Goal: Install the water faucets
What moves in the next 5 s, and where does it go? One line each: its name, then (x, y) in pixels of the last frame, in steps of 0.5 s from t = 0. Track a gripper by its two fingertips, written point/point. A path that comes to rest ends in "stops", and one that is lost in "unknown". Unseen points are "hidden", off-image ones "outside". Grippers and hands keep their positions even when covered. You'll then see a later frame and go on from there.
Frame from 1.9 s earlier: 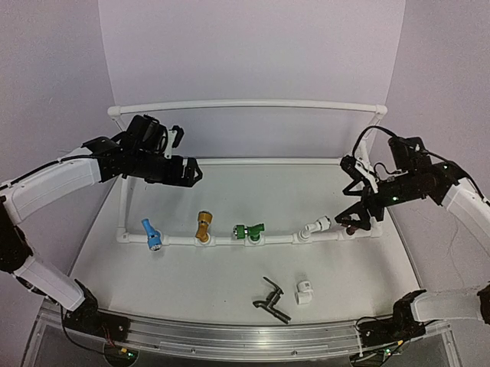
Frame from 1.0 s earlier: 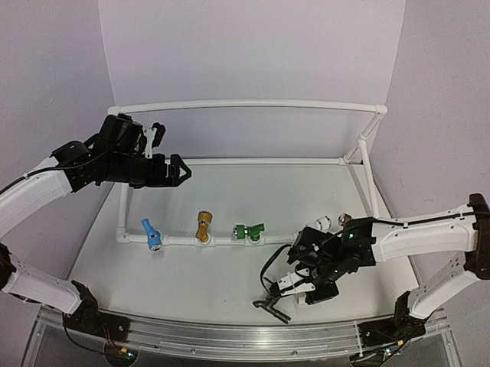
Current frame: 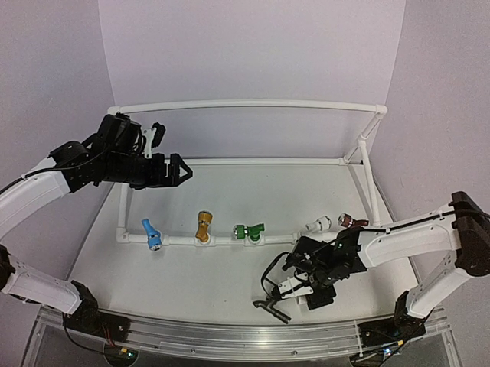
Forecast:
white plastic elbow fitting: (304, 292) (303, 291) (293, 288) (298, 242) (301, 234) (299, 237) hidden hidden hidden hidden (266, 259)
left gripper: (193, 173)/(193, 175) (189, 170)/(189, 172) (179, 170)/(179, 173) (186, 182)/(189, 186) (225, 237)/(230, 251) (269, 234)/(266, 270) (297, 214)/(289, 262) (297, 226)/(287, 263) (297, 238)/(289, 265) (291, 249)/(285, 266) (269, 254)/(266, 265)
right gripper: (295, 285)/(309, 309) (295, 286)/(305, 304) (287, 283)/(296, 299) (293, 235)/(296, 256) (297, 229)/(299, 250) (294, 234)/(301, 254) (291, 239)/(302, 258) (288, 244)/(299, 262) (285, 246)/(295, 264) (284, 246)/(294, 266) (282, 238)/(291, 256)

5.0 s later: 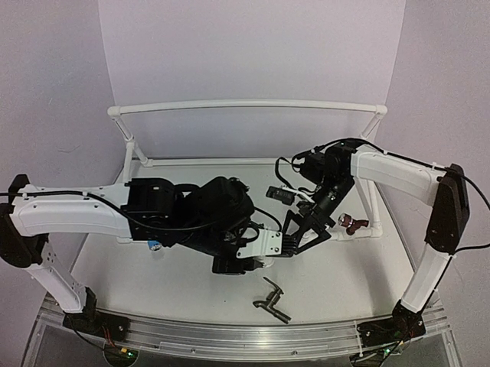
white plastic elbow fitting: (263, 258) (232, 265) (217, 276) (215, 281) stops
left gripper: (266, 254)/(263, 265) (233, 261)/(233, 272) (219, 272)/(220, 282) (217, 277)/(219, 286) (217, 278)/(219, 287) (216, 276)/(218, 290) (219, 271)/(225, 287) (222, 262)/(236, 274) (217, 255)/(230, 265) (214, 251)/(227, 260) (211, 248)/(224, 257)
right gripper: (282, 237)/(291, 255) (294, 208)/(302, 217) (301, 169)/(304, 176) (304, 135)/(305, 140) (306, 120)/(307, 124) (307, 130)/(307, 135) (301, 175)/(302, 180) (287, 236)/(290, 240) (272, 267)/(275, 271) (262, 282)/(266, 285) (262, 281)/(265, 284)

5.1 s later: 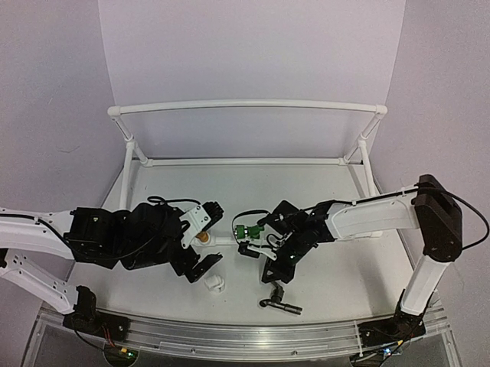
dark metal lever faucet: (279, 300) (265, 257) (259, 204) (261, 168) (256, 156) (256, 153) (254, 161) (256, 190) (265, 206) (275, 220) (276, 224)
left gripper: (211, 247)/(223, 256) (220, 224)/(230, 231) (236, 205)/(251, 206) (251, 197)/(274, 194) (252, 177)/(265, 179) (248, 174)/(254, 177) (243, 180)/(247, 184) (238, 207)/(240, 211) (242, 219)/(245, 225) (248, 229)/(250, 237) (247, 227)/(250, 240)
right gripper: (262, 280)/(266, 283) (251, 227)/(254, 231) (254, 169)/(256, 174) (266, 140)/(268, 145) (264, 132)/(266, 136) (268, 130)/(269, 133) (267, 135)/(267, 141) (281, 141)/(271, 160) (272, 174)/(278, 198) (259, 203)/(267, 218) (257, 214)/(262, 223)

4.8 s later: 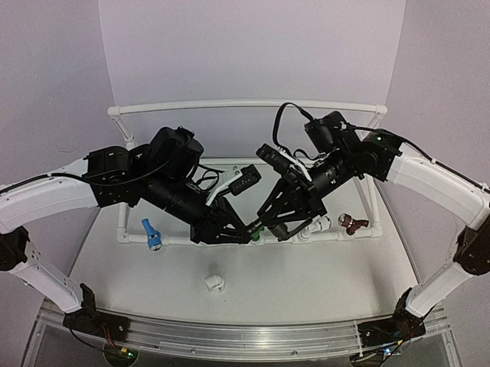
dark metal lever faucet: (276, 223) (276, 225) (272, 187) (268, 171) (269, 174) (270, 179) (271, 201) stops
left gripper: (248, 230)/(250, 239) (244, 222)/(250, 240) (226, 185)/(237, 207) (239, 183)/(245, 199) (243, 182)/(247, 193) (245, 181)/(248, 188) (246, 196)/(248, 204) stops
right gripper: (257, 213)/(263, 222) (257, 214)/(262, 223) (260, 173)/(263, 181) (257, 156)/(261, 164) (257, 161)/(261, 168) (257, 166)/(261, 174) (258, 182)/(264, 190) (256, 195)/(262, 205) stops

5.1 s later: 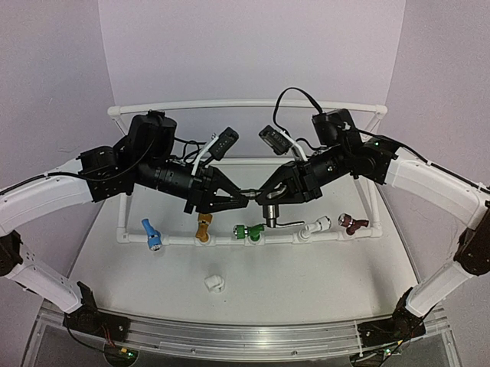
white plastic elbow fitting: (214, 283) (214, 283) (214, 283) hidden hidden hidden hidden (229, 217) (227, 174) (234, 155) (241, 136)
dark metal lever faucet: (270, 202) (283, 200) (305, 196) (317, 198) (321, 201) (323, 200) (320, 186) (321, 168) (316, 155) (306, 148) (295, 141)
left gripper: (247, 196)/(248, 204) (219, 216)/(220, 221) (219, 266)/(215, 281) (230, 277)/(219, 290) (232, 280)/(221, 292) (233, 277)/(221, 289) (237, 254)/(235, 265) (234, 215)/(236, 223) (229, 173)/(230, 178) (234, 151)/(235, 157) (239, 130)/(241, 136)
right gripper: (255, 195)/(259, 203) (271, 194)/(274, 201) (294, 191)/(296, 197) (306, 193)/(309, 200) (311, 195)/(314, 202) (313, 195)/(315, 201) (309, 180)/(312, 187) (309, 162)/(311, 170) (306, 148)/(308, 158) (299, 141)/(299, 154) (291, 133)/(290, 149)

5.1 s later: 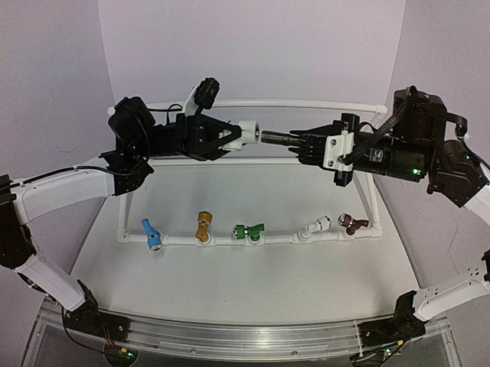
white plastic elbow fitting: (242, 135) (242, 136) (241, 138) (241, 140) (243, 141) (242, 142) (241, 140) (240, 162) (239, 186) (239, 181) (236, 171)
dark metal lever faucet: (295, 141) (293, 142) (290, 143) (289, 144) (289, 145) (289, 146) (289, 147) (292, 171) (292, 194) (289, 188) (286, 174)
left gripper: (240, 128)/(241, 135) (240, 130)/(241, 136) (240, 132)/(242, 138) (241, 134)/(242, 140) (243, 135)/(245, 142) (243, 136)/(245, 143) (240, 135)/(243, 145) (238, 153)/(240, 175) (241, 175)/(240, 200) (240, 170)/(239, 194) (238, 158)/(238, 184)
right gripper: (290, 132)/(289, 149) (288, 133)/(287, 150) (285, 134)/(286, 151) (283, 135)/(284, 151) (284, 136)/(284, 151) (283, 138)/(283, 153) (285, 138)/(282, 155) (284, 158)/(282, 177) (281, 180)/(281, 197) (276, 178)/(278, 188) (273, 165)/(275, 172)

